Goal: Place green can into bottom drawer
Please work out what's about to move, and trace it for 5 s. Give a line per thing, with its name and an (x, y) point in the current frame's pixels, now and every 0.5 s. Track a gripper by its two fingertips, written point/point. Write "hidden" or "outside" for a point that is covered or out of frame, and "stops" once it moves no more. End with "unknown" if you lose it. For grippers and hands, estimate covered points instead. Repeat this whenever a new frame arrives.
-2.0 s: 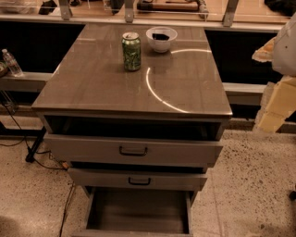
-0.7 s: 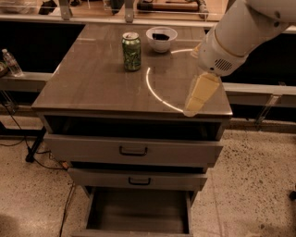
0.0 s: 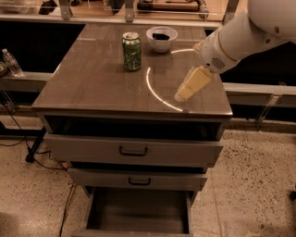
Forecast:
green soda can: (132, 51) (132, 51) (132, 51) (132, 51) (132, 51) (132, 51) (132, 51) (130, 52) (136, 50) (146, 50) (152, 55)
robot gripper with yellow fingers: (178, 98)/(193, 47) (160, 88)/(177, 46) (141, 77)/(159, 42) (131, 71)/(148, 40) (124, 67)/(141, 38) (119, 64)/(135, 38) (115, 62)/(129, 38) (117, 55)/(125, 43) (122, 53)/(131, 41) (132, 53)/(141, 40) (137, 58)/(145, 44)

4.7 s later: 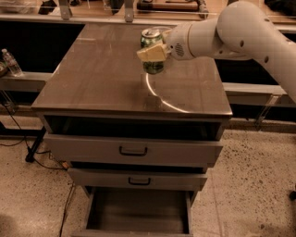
green soda can: (152, 51) (151, 57) (154, 62) (160, 70) (166, 83) (172, 105) (173, 122) (175, 146) (178, 172) (184, 184) (185, 197)
robot gripper with yellow fingers: (138, 54)/(147, 41) (136, 60)/(145, 46) (138, 66)/(147, 50) (144, 75)/(151, 57) (151, 91)/(158, 71) (157, 113)/(162, 92) (159, 131)/(164, 109) (163, 156)/(166, 133) (166, 182)/(169, 159) (174, 197)/(175, 171) (175, 209)/(177, 184)

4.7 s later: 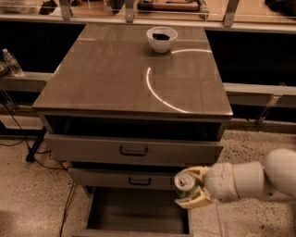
green soda can: (186, 188) (185, 201) (183, 213) (181, 222) (176, 223) (171, 223) (164, 220) (157, 213) (151, 208) (147, 206) (143, 205)
robot gripper with yellow fingers: (176, 201)/(178, 175) (175, 213)/(177, 189) (173, 225)/(176, 203) (171, 232)/(174, 212) (166, 231)/(170, 213) (161, 231)/(166, 214) (154, 227)/(160, 211) (147, 219)/(153, 204) (142, 214)/(148, 200) (138, 212)/(144, 198) (135, 210)/(141, 196)

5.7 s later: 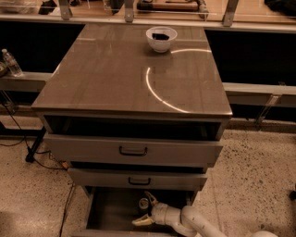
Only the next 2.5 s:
robot gripper with yellow fingers: (133, 223)/(146, 192) (138, 229)/(153, 193) (148, 226)/(163, 191) (162, 223)/(180, 191) (179, 220)/(189, 199) (192, 216)/(193, 207)

